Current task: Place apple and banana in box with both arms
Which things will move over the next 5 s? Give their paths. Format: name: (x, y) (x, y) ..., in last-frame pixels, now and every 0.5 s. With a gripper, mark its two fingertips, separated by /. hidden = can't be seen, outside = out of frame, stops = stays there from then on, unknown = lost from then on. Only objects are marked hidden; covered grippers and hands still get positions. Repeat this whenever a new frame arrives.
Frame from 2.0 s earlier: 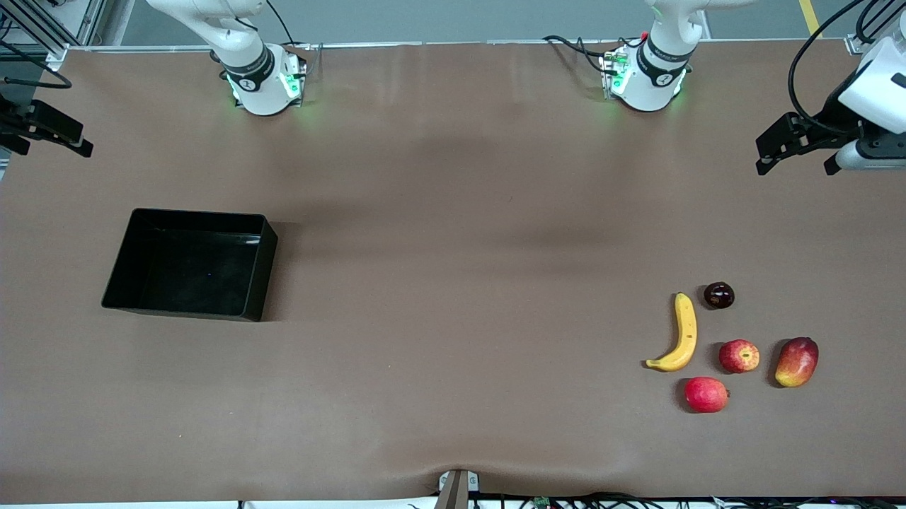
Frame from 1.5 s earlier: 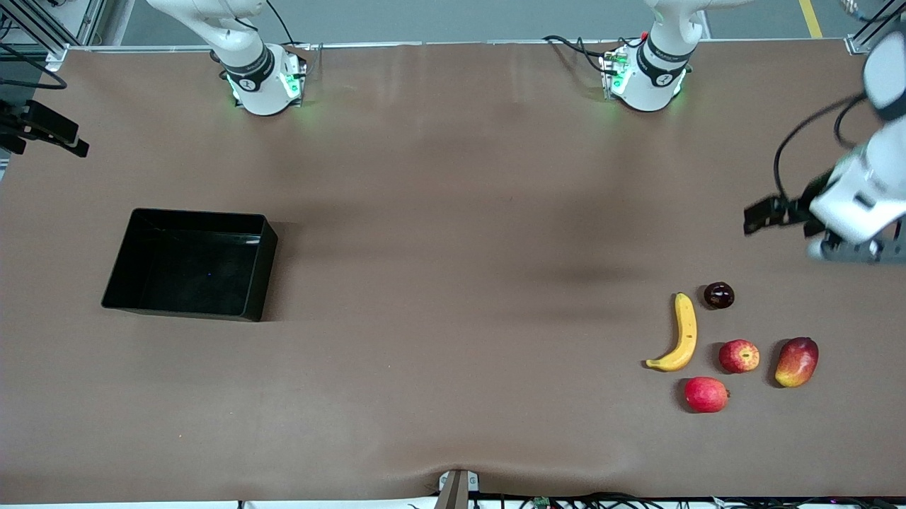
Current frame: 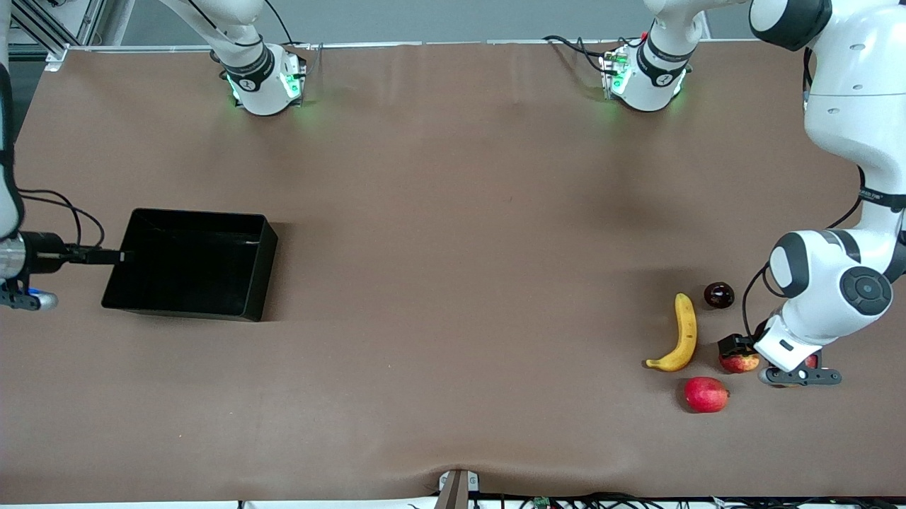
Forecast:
black box: (190, 264) (190, 264) (190, 265) (198, 267) (245, 268) (361, 291) (409, 296) (458, 301) (486, 304) stops
red apple: (738, 356) (739, 357) (749, 359) (765, 345) (768, 323) (718, 310) (648, 304) (579, 298) (524, 296) (515, 298) hidden
robot's left gripper: (725, 356)/(767, 357) (722, 356)/(751, 356) (732, 358)/(760, 359) (750, 341)/(782, 342) (751, 318)/(787, 321) (695, 307)/(728, 306) (616, 293)/(647, 290) (572, 293)/(601, 291) (507, 293)/(535, 291) (505, 299)/(530, 300) (496, 298)/(533, 299)
robot's right gripper: (100, 250)/(130, 255) (81, 251)/(114, 254) (126, 242)/(132, 242) (129, 242)/(131, 242) (175, 237)/(177, 237) (293, 259)/(295, 259) (396, 270)/(398, 270) (420, 272)/(427, 274) (379, 290)/(411, 301) (259, 281)/(292, 299) (136, 234)/(182, 249)

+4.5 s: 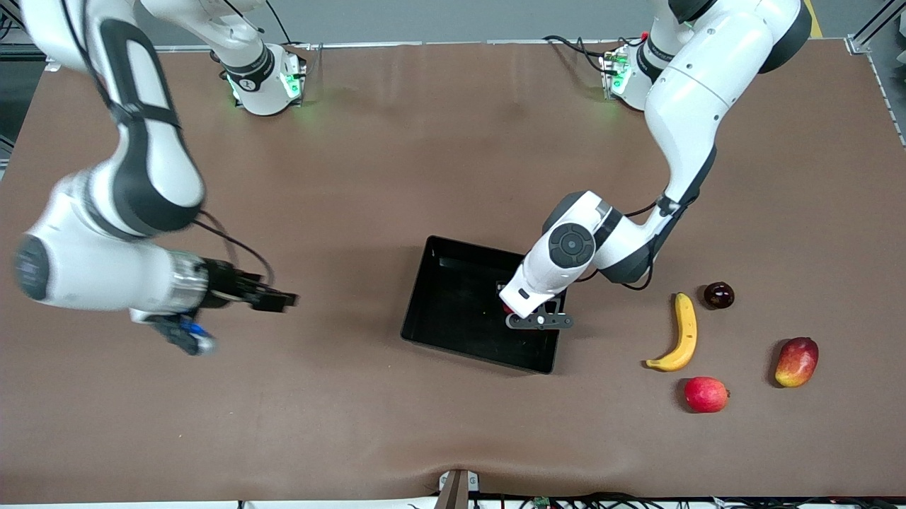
yellow banana: (679, 335) (679, 335) (679, 335) (679, 335) (679, 335) (679, 335) (682, 336) (646, 324) (529, 290) (483, 294) (469, 300)
robot's left gripper: (505, 299)/(530, 300) (496, 298)/(533, 299) (537, 318)/(579, 315) (637, 328)/(684, 331) (689, 331)/(731, 342) (673, 329)/(699, 338) (681, 337)/(696, 342) (645, 322)/(662, 326) (532, 285)/(549, 288) (483, 290)/(499, 291) (469, 297)/(484, 298)
robot's right gripper: (259, 281)/(292, 299) (136, 234)/(182, 249) (6, 174)/(61, 179) outside/(48, 143) (16, 143)/(71, 143) (32, 146)/(92, 143) (21, 148)/(82, 146) stops

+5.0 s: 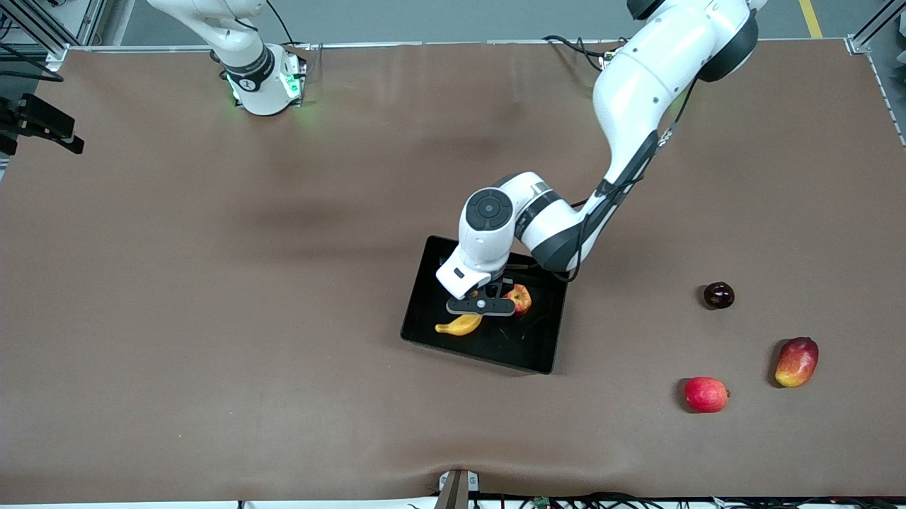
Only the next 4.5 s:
robot's left gripper: (469, 297)/(484, 298) (465, 295)/(478, 296) (455, 299)/(488, 300) (521, 307)/(569, 299) (632, 289)/(688, 279) (725, 235)/(787, 227) (752, 189)/(813, 183) (745, 172)/(807, 167) (750, 171)/(813, 169) (752, 171)/(815, 169)
robot's right gripper: (18, 149)/(80, 148) (19, 162)/(81, 160) (29, 177)/(91, 174) (34, 186)/(96, 183) (27, 202)/(90, 201) (31, 238)/(94, 236) (36, 249)/(99, 247) (24, 244)/(87, 242) (3, 221)/(67, 222) (7, 205)/(68, 206)

